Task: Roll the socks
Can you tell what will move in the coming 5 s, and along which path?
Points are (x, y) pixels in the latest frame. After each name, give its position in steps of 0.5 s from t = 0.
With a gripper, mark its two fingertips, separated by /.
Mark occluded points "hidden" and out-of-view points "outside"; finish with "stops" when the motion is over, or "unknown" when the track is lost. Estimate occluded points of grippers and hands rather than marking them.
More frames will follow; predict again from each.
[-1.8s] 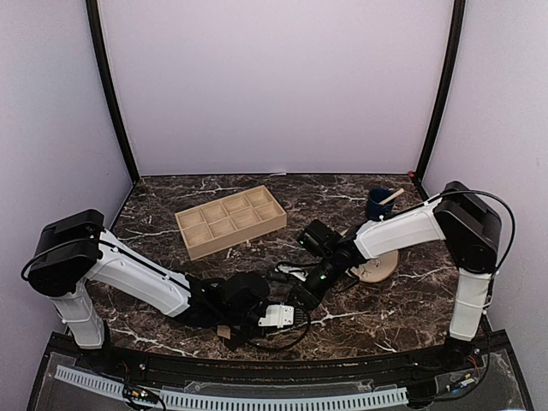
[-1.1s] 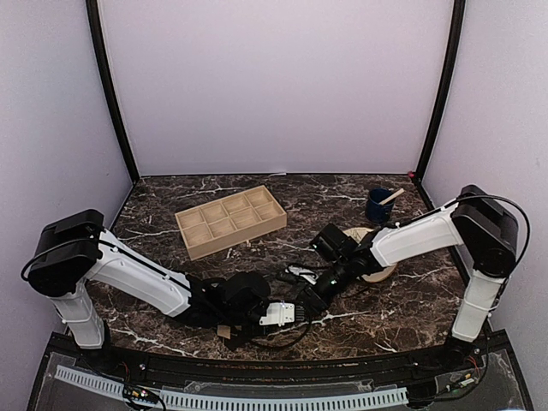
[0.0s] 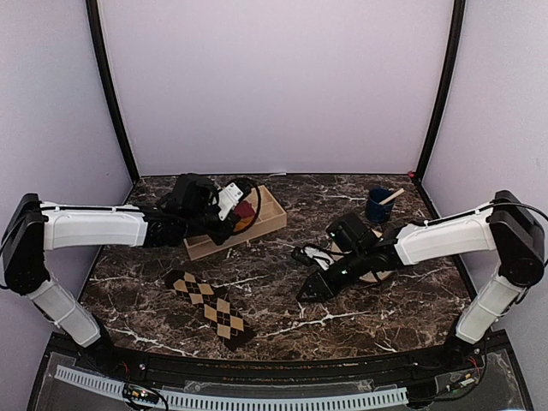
maroon and orange sock: (242, 216) (221, 212) (205, 212) hidden hidden hidden hidden hidden (197, 235) stops
robot's left gripper: (235, 215)/(238, 218) (197, 195)/(200, 197) (193, 210)/(196, 212) (194, 222)/(196, 225) (186, 222)/(188, 225) (174, 203)/(177, 206) (182, 222)/(184, 225) (194, 227)/(196, 230) (199, 232)/(202, 235) (200, 235)/(203, 238) (200, 239)/(203, 241)
robot's right gripper: (298, 298)/(306, 293) (290, 288)/(298, 283) (289, 288)/(297, 283) (289, 291)/(297, 286) (289, 291)/(297, 286) (291, 292)/(298, 287) stops

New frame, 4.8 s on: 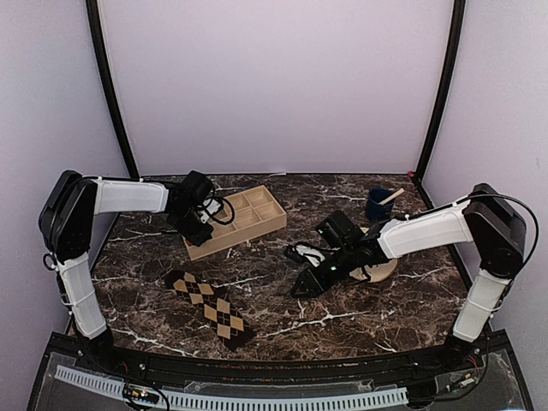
brown argyle sock: (210, 307) (210, 307) (210, 307) (210, 307) (210, 307) (210, 307) (210, 307) (215, 309) (222, 311) (243, 306) (267, 299)
robot's left gripper: (200, 238)/(203, 241) (199, 240)/(202, 242) (195, 236)/(205, 241) (192, 236)/(204, 240) (187, 225)/(200, 229) (178, 231)/(178, 231) (182, 267)/(182, 267) (187, 274)/(187, 274) (193, 282)/(194, 282) (217, 281)/(217, 281) (251, 263)/(251, 263)
robot's right gripper: (293, 295)/(301, 290) (293, 295)/(301, 290) (292, 293)/(300, 288) (292, 296)/(301, 290) (292, 296)/(300, 291) (273, 295)/(274, 293) (243, 318)/(243, 318) (240, 325)/(240, 325) (246, 325)/(246, 325) (270, 319)/(270, 319) (289, 319)/(289, 319)

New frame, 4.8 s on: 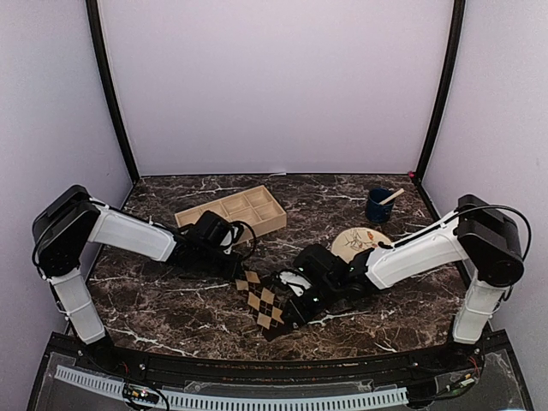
brown argyle sock: (261, 301) (277, 296) (279, 295) (278, 295) (278, 293) (278, 293) (278, 293) (277, 295) (266, 312) (261, 310) (264, 299)
robot's left gripper: (241, 269)/(241, 269) (266, 258)/(266, 258) (274, 255)/(276, 256) (275, 251)/(278, 255) (259, 225)/(266, 229) (228, 232)/(242, 236) (221, 237)/(235, 240) (216, 238)/(230, 240) (207, 246)/(221, 249) (207, 250)/(221, 252) (216, 247)/(229, 249)
robot's right gripper: (284, 317)/(284, 317) (292, 321)/(292, 321) (288, 325)/(288, 325) (285, 330)/(291, 326) (286, 333)/(293, 320) (283, 342)/(287, 326) (283, 340)/(285, 327) (283, 339)/(283, 339) (251, 346)/(251, 346) (247, 330)/(247, 330) (260, 281)/(260, 281)

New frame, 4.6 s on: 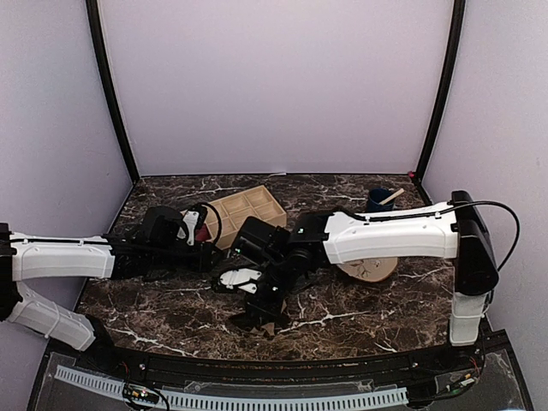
brown argyle sock: (261, 308) (265, 296) (270, 286) (273, 285) stops
robot's left gripper: (209, 252)/(223, 254) (217, 246)/(231, 249) (223, 244)/(237, 246) (229, 248)/(242, 251) (244, 257)/(256, 262) (240, 277)/(252, 282) (242, 290)/(252, 296) (249, 294)/(257, 303) (255, 292)/(265, 303) (262, 291)/(269, 301) (264, 296)/(269, 304)
robot's right gripper: (249, 316)/(249, 316) (264, 275)/(264, 275) (279, 262)/(279, 262) (283, 256)/(283, 256) (285, 258)/(285, 258) stops

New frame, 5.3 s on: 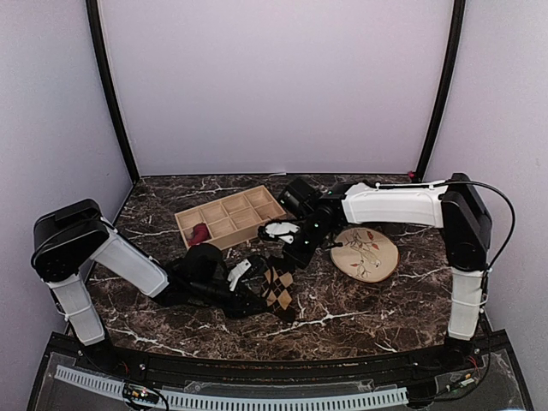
brown argyle sock: (277, 289) (278, 290) (275, 291) (271, 293) (267, 296) (264, 299) (264, 300) stops
robot's left gripper: (262, 304)/(266, 310) (263, 306)/(265, 309) (261, 313)/(262, 313) (261, 316)/(261, 316) (258, 320)/(258, 320) (256, 319)/(256, 320) (256, 319)/(256, 319) (254, 321)/(254, 321) (253, 322)/(253, 322) (252, 323)/(252, 323) (249, 325)/(249, 325)
robot's right gripper: (287, 262)/(287, 262) (284, 260)/(284, 260) (282, 261)/(282, 261) (276, 263)/(276, 263) (269, 272)/(269, 272) (266, 276)/(274, 265) (281, 270)/(290, 257) (285, 315)/(291, 298) (277, 323)/(281, 308) (274, 332)/(276, 318) (271, 329)/(271, 325)

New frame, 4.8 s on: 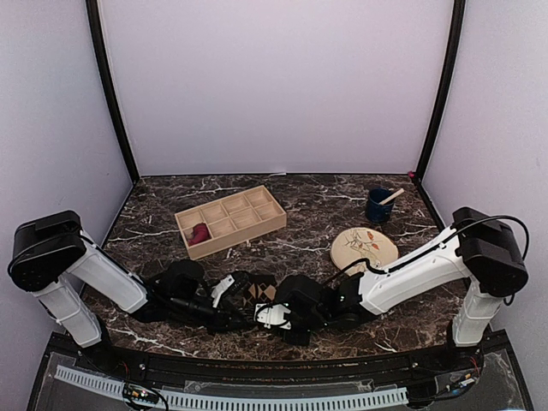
brown argyle sock: (261, 302) (262, 302) (262, 304) (260, 309) (258, 313) (256, 314) (255, 315) (254, 317) (254, 318) (254, 318) (249, 315)
robot's left gripper: (250, 324)/(251, 325) (246, 322)/(247, 323) (233, 302)/(238, 307) (222, 299)/(228, 305) (222, 308)/(228, 315) (239, 316)/(243, 327) (249, 324)/(253, 338) (255, 329)/(258, 340) (257, 336)/(257, 338) (257, 338)/(258, 339) (253, 333)/(254, 334)
robot's right gripper: (272, 333)/(274, 323) (270, 328)/(270, 327) (272, 330)/(273, 330) (272, 333)/(272, 333) (265, 326)/(265, 326) (260, 329)/(260, 328) (262, 333)/(262, 333) (263, 334)/(263, 333) (264, 335)/(264, 334) (264, 331)/(266, 327) (270, 311)/(273, 305)

